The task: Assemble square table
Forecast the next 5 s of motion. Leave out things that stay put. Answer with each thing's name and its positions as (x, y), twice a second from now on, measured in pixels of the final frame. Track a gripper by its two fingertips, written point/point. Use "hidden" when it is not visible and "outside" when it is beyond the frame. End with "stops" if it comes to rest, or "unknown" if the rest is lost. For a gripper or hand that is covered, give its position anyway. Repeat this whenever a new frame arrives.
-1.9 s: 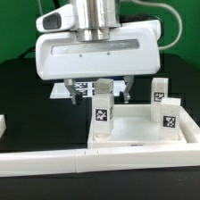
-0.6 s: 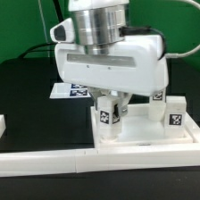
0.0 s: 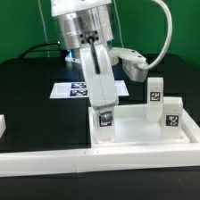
white table leg: (105, 119) (105, 119) (105, 119) (106, 119) (109, 120) (110, 121) (111, 121) stops
white square tabletop: (137, 127) (137, 127) (137, 127) (138, 127) (138, 126) (142, 128) (143, 129) stops
white table leg: (172, 118) (172, 118) (172, 118) (173, 118) (175, 116) (178, 119) (179, 120) stops
white table leg: (155, 99) (155, 99) (155, 99) (155, 99) (153, 98) (159, 100) (161, 100) stops
white table leg: hidden (101, 102) (101, 102) (101, 102) (99, 102) (105, 102) (106, 102) stops
gripper: (105, 112)/(107, 118) (99, 111)/(122, 119) (89, 114)/(126, 116) (92, 115)/(115, 116) (99, 115)/(112, 118) (100, 115)/(102, 120) (103, 112)/(112, 122) (100, 113)/(130, 119) (95, 116)/(128, 117) (102, 115)/(115, 118) (104, 114)/(105, 119)

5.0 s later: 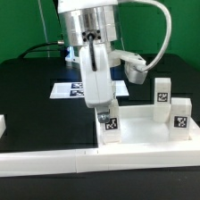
white table leg: (180, 120) (180, 120) (180, 120) (180, 120) (180, 120) (180, 120) (180, 120) (180, 120) (180, 119) (178, 116) (178, 114)
gripper: (104, 114)/(105, 119) (102, 113)/(116, 122) (97, 114)/(131, 119) (103, 117)/(135, 118) (107, 115)/(120, 119) (116, 115)/(118, 121) (113, 112)/(121, 124) (105, 114)/(129, 122) (92, 118)/(125, 120) (101, 118)/(116, 120) (103, 114)/(108, 119)

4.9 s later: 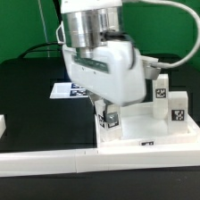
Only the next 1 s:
white table leg: (177, 113) (178, 118) (178, 120)
gripper: (102, 115)/(110, 120) (110, 115)/(106, 123) (111, 114)/(105, 122)

